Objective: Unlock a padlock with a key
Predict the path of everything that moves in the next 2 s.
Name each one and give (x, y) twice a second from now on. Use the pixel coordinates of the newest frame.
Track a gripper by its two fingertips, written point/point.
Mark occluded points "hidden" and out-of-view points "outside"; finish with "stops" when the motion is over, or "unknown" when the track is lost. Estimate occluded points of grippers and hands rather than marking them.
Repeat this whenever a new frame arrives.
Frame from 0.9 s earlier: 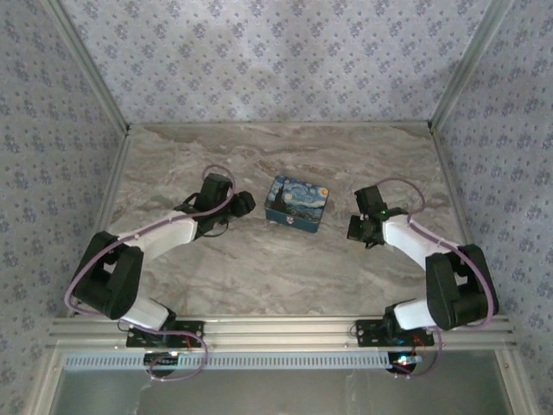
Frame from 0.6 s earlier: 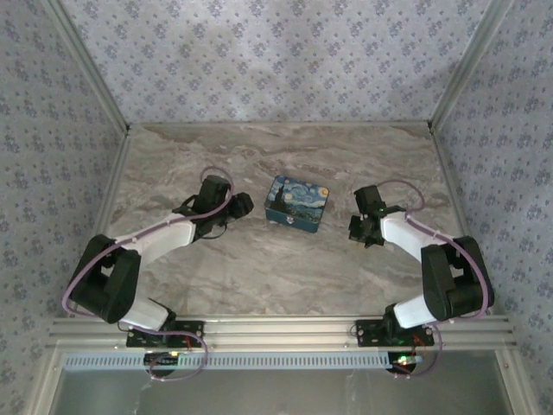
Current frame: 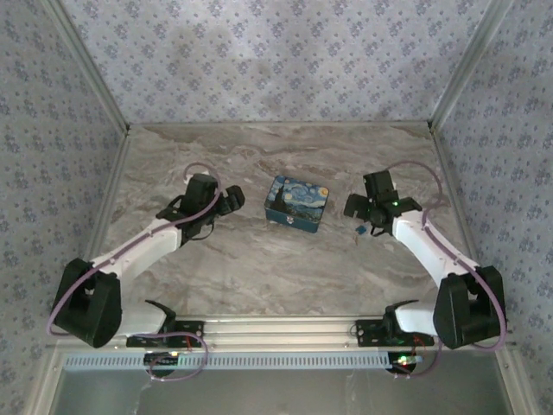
robot's left gripper: (210, 203)/(236, 191) (158, 183)/(190, 175) (152, 191)/(182, 187) (152, 211)/(181, 206) (150, 201)/(179, 195)
robot's right gripper: (353, 207)/(383, 216) (387, 183)/(417, 194) (391, 196)/(421, 205) (377, 199)/(407, 203) (375, 196)/(405, 200)

